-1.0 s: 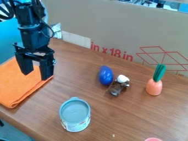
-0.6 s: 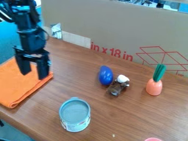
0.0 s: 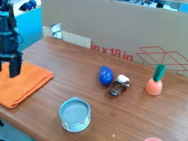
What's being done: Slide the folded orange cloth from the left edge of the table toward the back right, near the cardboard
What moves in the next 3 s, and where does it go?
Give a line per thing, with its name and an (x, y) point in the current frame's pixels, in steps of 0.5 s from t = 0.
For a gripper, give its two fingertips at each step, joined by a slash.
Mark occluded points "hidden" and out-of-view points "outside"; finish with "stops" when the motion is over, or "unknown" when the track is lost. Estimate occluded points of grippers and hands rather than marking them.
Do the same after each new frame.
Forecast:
folded orange cloth: (13, 82) (15, 81) (27, 72) (51, 62) (57, 62) stops
black robot gripper: (0, 71)/(14, 77) (2, 81)/(15, 87) (10, 72)/(26, 77) (37, 63)/(51, 68) (44, 64)/(59, 67) (43, 45)/(61, 50) (56, 54)/(72, 61)

